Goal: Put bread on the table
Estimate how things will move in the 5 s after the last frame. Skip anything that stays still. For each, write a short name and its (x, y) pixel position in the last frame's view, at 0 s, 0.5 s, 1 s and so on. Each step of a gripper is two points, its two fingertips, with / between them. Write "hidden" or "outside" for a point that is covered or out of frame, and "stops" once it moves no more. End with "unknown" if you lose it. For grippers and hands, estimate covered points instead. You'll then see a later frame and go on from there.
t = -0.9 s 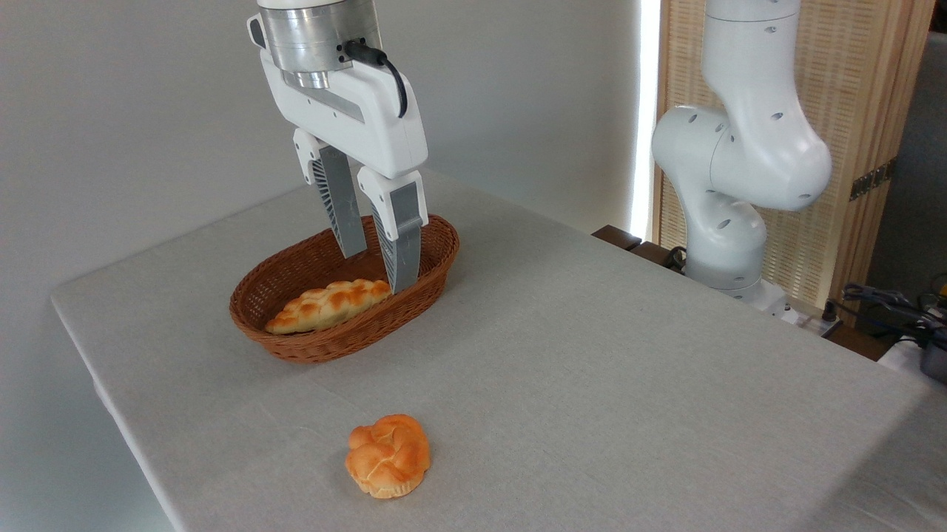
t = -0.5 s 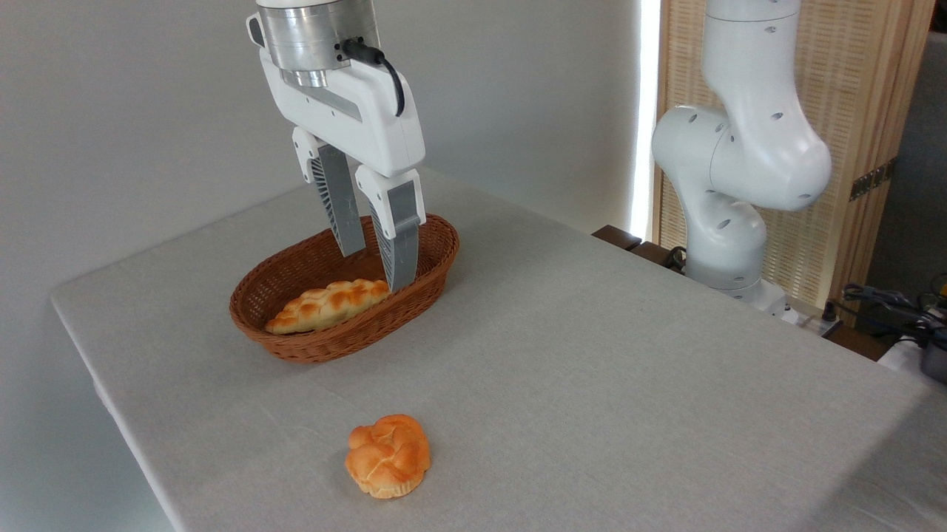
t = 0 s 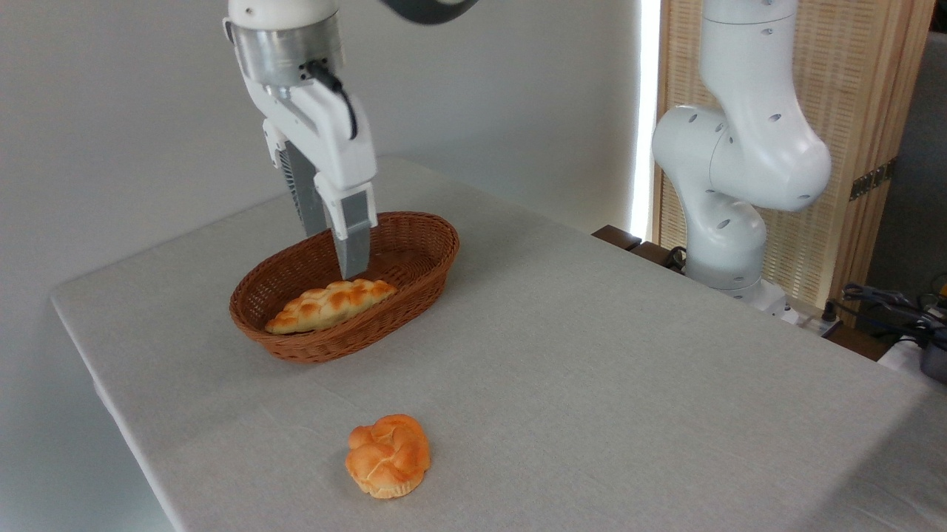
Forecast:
long braided bread loaf: (330, 307) (330, 307) (330, 307) (328, 306) (326, 304) (389, 297) (457, 327) (480, 359) (482, 367) stops
robot gripper: (352, 276)/(317, 241) (347, 299)/(319, 264) (342, 322)/(322, 288) (338, 327)/(324, 300) (334, 321)/(327, 304) (397, 311)/(388, 295) (465, 342)/(453, 325) (490, 377)/(464, 343) (473, 374)/(438, 331) (386, 306)/(344, 268) (364, 284)/(320, 247)

